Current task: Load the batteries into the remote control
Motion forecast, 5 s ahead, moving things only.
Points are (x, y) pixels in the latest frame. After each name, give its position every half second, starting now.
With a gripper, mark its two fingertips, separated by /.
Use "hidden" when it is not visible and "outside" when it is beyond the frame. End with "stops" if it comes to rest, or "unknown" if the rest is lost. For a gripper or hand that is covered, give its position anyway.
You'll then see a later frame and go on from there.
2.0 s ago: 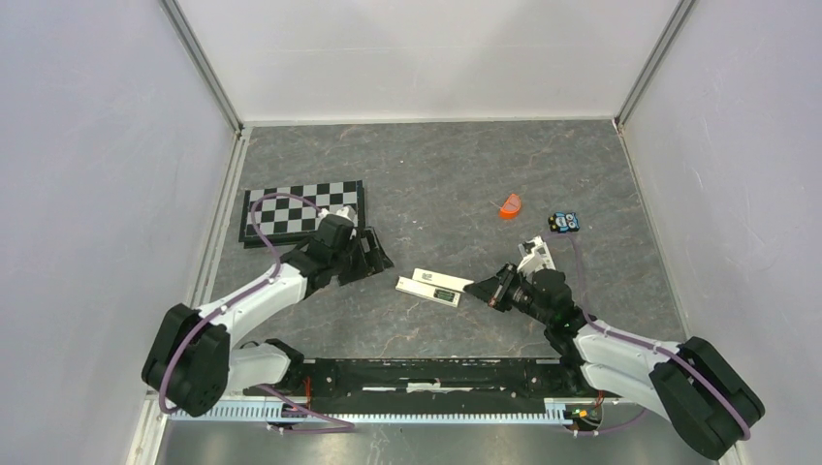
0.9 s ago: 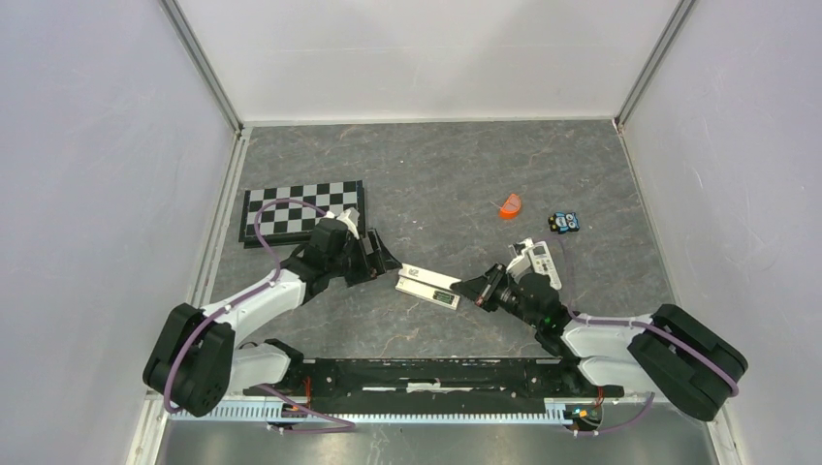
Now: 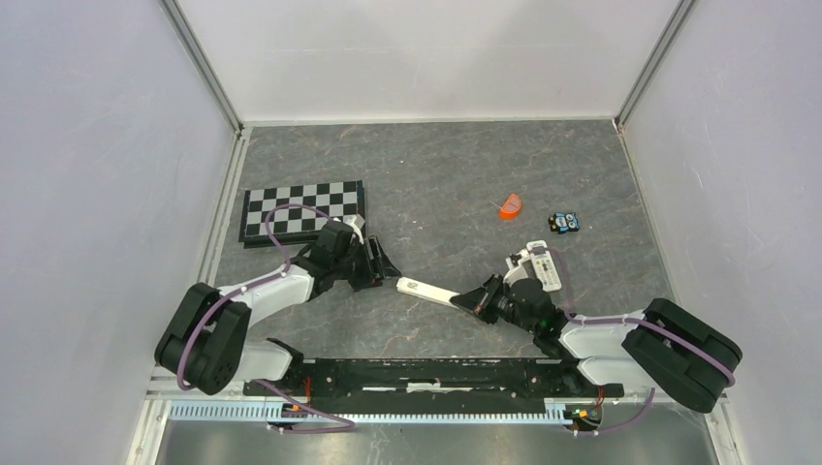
robot's left gripper: (382, 282)/(400, 274) (384, 281)/(401, 274) (385, 281)/(401, 274) (387, 283)/(401, 277) (393, 288)/(407, 283) (397, 287)/(409, 283) (404, 285)/(415, 282) stops
robot's right gripper: (452, 300)/(452, 300) (452, 297)/(452, 297) (454, 300)/(454, 300) (459, 297)/(459, 297) (460, 296)/(460, 296) (462, 295)/(462, 295) (459, 290)/(468, 294) (471, 295)/(480, 298) (460, 289)/(477, 294) (461, 292)/(467, 293) (467, 290)/(476, 292)

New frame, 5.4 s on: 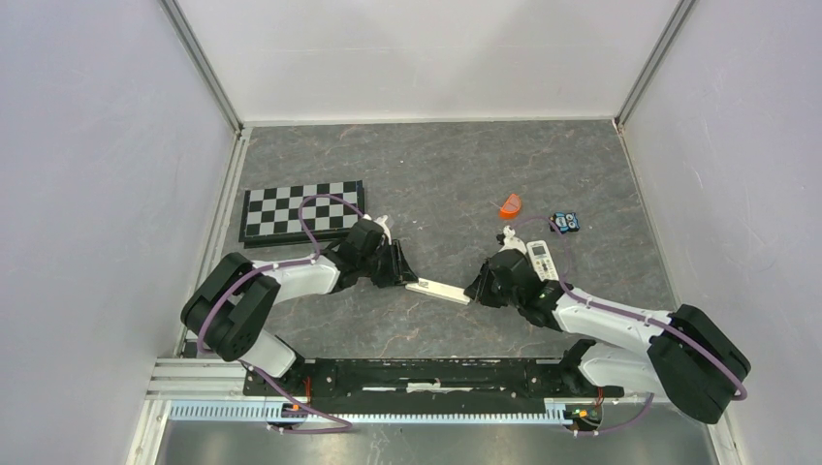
long white remote control body: (438, 292) (436, 288) (434, 284) (434, 285) (435, 289) (435, 290) (435, 290) (439, 287) (464, 274) (502, 271) (502, 271)
long white battery cover: (438, 290) (436, 287) (434, 283) (434, 284) (435, 288) (435, 289) (435, 289) (439, 286) (464, 273) (502, 271) (502, 271)
robot's left gripper: (408, 282)/(416, 280) (407, 282)/(415, 280) (405, 279)/(413, 277) (405, 277)/(412, 275) (398, 278)/(413, 275) (359, 252)/(391, 244) (339, 246)/(373, 237) (333, 245)/(368, 238) (336, 245)/(371, 241) (333, 242)/(369, 239) (296, 239)/(334, 234)
robot's right gripper: (466, 292)/(469, 293) (464, 287)/(466, 287) (459, 281)/(461, 281) (459, 276)/(461, 277) (450, 279)/(474, 283) (432, 287)/(455, 263) (433, 292)/(440, 280) (433, 294)/(442, 281) (467, 268)/(476, 263) (494, 274)/(511, 270) (508, 242)/(546, 240)

